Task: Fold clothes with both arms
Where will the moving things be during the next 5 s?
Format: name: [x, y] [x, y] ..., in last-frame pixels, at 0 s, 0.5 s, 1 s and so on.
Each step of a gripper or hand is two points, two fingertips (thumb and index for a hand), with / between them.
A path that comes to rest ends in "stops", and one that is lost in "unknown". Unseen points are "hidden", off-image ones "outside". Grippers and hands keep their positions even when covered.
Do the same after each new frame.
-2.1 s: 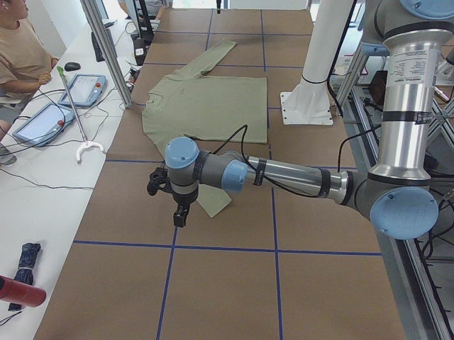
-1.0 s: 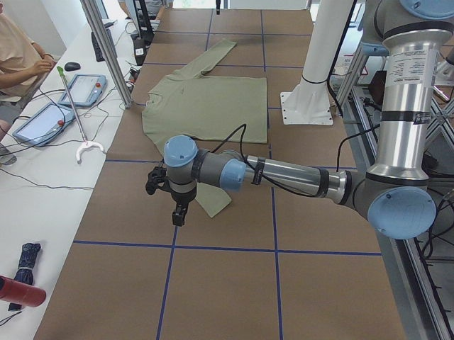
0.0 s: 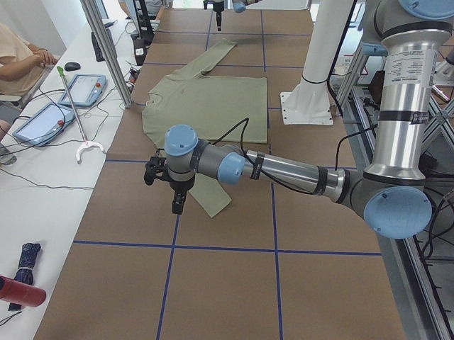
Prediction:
human hand on the right: [49, 52]/[56, 59] [49, 51]/[56, 57] [50, 49]/[56, 55] [52, 44]/[56, 53] [52, 43]/[58, 49] [52, 43]/[59, 44] [51, 44]/[60, 46] [51, 48]/[59, 53] [51, 50]/[60, 57] [51, 49]/[61, 55] [50, 48]/[60, 53]
robot's left gripper: [179, 212]/[185, 189] [176, 208]/[183, 186] [175, 207]/[183, 185] [175, 207]/[182, 185] [175, 207]/[182, 185] [175, 206]/[182, 184] [175, 205]/[182, 183] [174, 201]/[183, 179] [174, 200]/[182, 178] [174, 198]/[183, 177] [180, 191]/[188, 170]
robot's right gripper: [220, 32]/[220, 27] [221, 37]/[221, 32] [221, 39]/[223, 34] [221, 41]/[222, 36] [222, 42]/[222, 38] [223, 42]/[223, 41] [222, 41]/[222, 40] [207, 41]/[207, 41] [190, 67]/[190, 67] [192, 104]/[192, 103] [185, 111]/[192, 109]

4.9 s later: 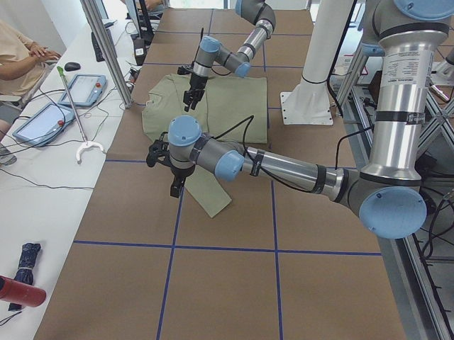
human hand on the right: [50, 49]/[60, 55] [51, 44]/[59, 46] [50, 44]/[58, 45] [49, 44]/[57, 45] [49, 44]/[56, 45] [50, 43]/[57, 46] [50, 43]/[58, 46] stops
robot's left gripper: [178, 193]/[186, 172] [191, 189]/[197, 169] [197, 209]/[200, 191] [203, 221]/[204, 204] [207, 222]/[209, 205] [210, 221]/[211, 209] [210, 217]/[211, 213] [211, 214]/[211, 214] [214, 201]/[214, 201] [212, 213]/[212, 207] [212, 215]/[212, 206]
robot's right gripper: [186, 111]/[192, 110] [184, 97]/[194, 95] [187, 63]/[197, 63] [188, 53]/[198, 53] stops

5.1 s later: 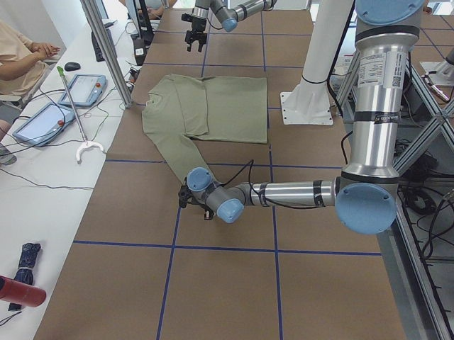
olive green long-sleeve shirt: [199, 120] [199, 120] [199, 120] [199, 120] [199, 119] [199, 118] [200, 116] [201, 112] [202, 110] stops
robot's left gripper: [212, 214]/[212, 206] [211, 218]/[212, 207] [211, 219]/[212, 208] [211, 219]/[212, 208] [212, 217]/[213, 208] [214, 197]/[214, 197] [208, 153]/[208, 152] [198, 100]/[198, 99] [194, 71]/[194, 70] [194, 65]/[194, 65] [198, 63]/[197, 56]
robot's right gripper: [189, 52]/[199, 53] [189, 52]/[199, 53] [189, 52]/[199, 53] [189, 52]/[199, 53] [189, 52]/[199, 53] [190, 52]/[200, 53] [194, 48]/[203, 48] [199, 41]/[206, 39] [201, 39]/[208, 37] stops

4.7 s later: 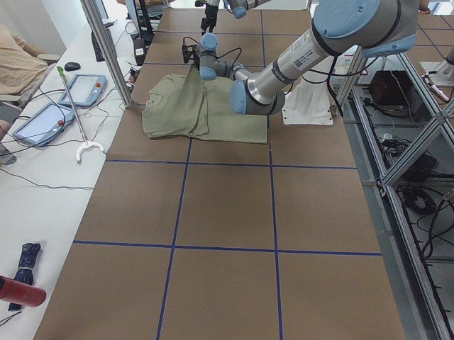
robot's left gripper: [195, 64]/[195, 64] [200, 63]/[198, 51] [206, 73]/[204, 59] [210, 79]/[208, 63] [211, 78]/[209, 62] [210, 78]/[208, 62] [210, 78]/[208, 62] [210, 78]/[209, 62] [217, 87]/[214, 72] [244, 111]/[240, 97] [262, 144]/[256, 132]
robot's right gripper: [203, 37]/[210, 35] [205, 39]/[212, 37] [225, 57]/[232, 56] [251, 71]/[259, 68] [260, 77]/[268, 73] [260, 80]/[268, 76] [260, 80]/[266, 77] [263, 79]/[263, 79] stops

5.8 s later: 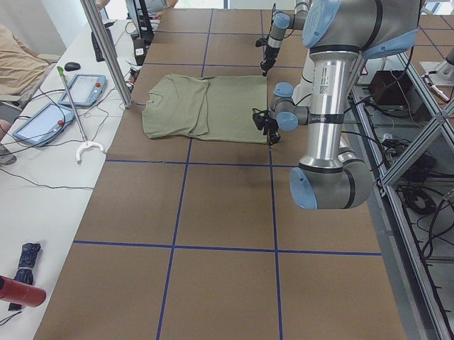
olive green long-sleeve shirt: [205, 108] [205, 108] [205, 108] [207, 107] [210, 103] [213, 100] [204, 102] [195, 104] [189, 105] stops
robot's left gripper: [270, 145]/[265, 135] [269, 144]/[264, 136] [267, 143]/[265, 138] [266, 134]/[266, 134] [275, 118]/[275, 118] [276, 103]/[276, 103] [236, 96]/[236, 96] [196, 105]/[196, 105] [179, 116]/[179, 116] [172, 124]/[172, 124] [170, 126]/[170, 126]
robot's right gripper: [264, 76]/[264, 76] [263, 76]/[263, 76] [263, 76]/[263, 76] [263, 76]/[263, 75] [269, 66]/[269, 66] [265, 56]/[265, 56] [229, 55]/[229, 55] [197, 56]/[197, 56] [181, 64]/[181, 64] [177, 67]/[177, 67] [176, 67]/[176, 67]

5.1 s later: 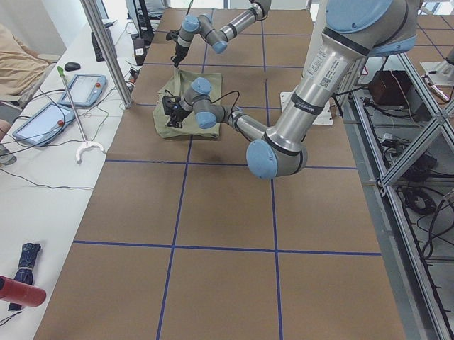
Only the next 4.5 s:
olive green long-sleeve shirt: [189, 105] [189, 105] [189, 106] [189, 106] [189, 106] [189, 106] [195, 104] [207, 102] [223, 98] [240, 93]
robot's left gripper: [169, 126]/[169, 126] [167, 128]/[167, 127] [164, 129]/[163, 122] [164, 123]/[163, 116] [163, 122]/[162, 115] [163, 122]/[162, 114] [163, 121]/[162, 113] [175, 111]/[174, 102] [208, 108]/[206, 92] [227, 110]/[223, 94]
robot's right gripper: [176, 67]/[176, 67] [174, 67]/[176, 67] [186, 66]/[190, 64] [205, 72]/[212, 71] [212, 75]/[219, 73] [215, 77]/[222, 75] [220, 76]/[221, 75] [242, 71]/[243, 71] [279, 70]/[279, 70] [294, 70]/[296, 67]

